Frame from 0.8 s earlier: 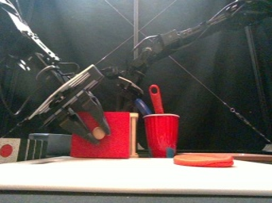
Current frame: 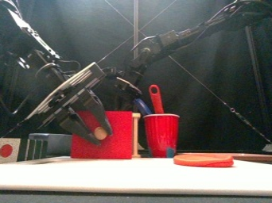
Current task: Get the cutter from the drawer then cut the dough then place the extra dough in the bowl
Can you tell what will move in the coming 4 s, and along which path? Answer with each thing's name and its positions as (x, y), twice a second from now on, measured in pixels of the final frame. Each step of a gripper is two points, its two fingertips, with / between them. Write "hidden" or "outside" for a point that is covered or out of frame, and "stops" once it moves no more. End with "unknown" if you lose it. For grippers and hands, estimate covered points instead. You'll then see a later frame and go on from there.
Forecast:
left gripper: (99, 144)/(111, 134) (101, 143)/(113, 134) (96, 143)/(112, 129) (89, 142)/(109, 122) (78, 108)/(87, 85) (72, 89)/(74, 70) (69, 89)/(71, 72) (66, 93)/(68, 76) (64, 96)/(66, 79)
right gripper: (118, 120)/(121, 120) (117, 120)/(120, 120) (116, 120)/(119, 120) (116, 120)/(119, 120) (112, 106)/(115, 106) (112, 105)/(116, 106) (112, 113)/(116, 113) (111, 121)/(115, 121) (110, 126)/(115, 126)

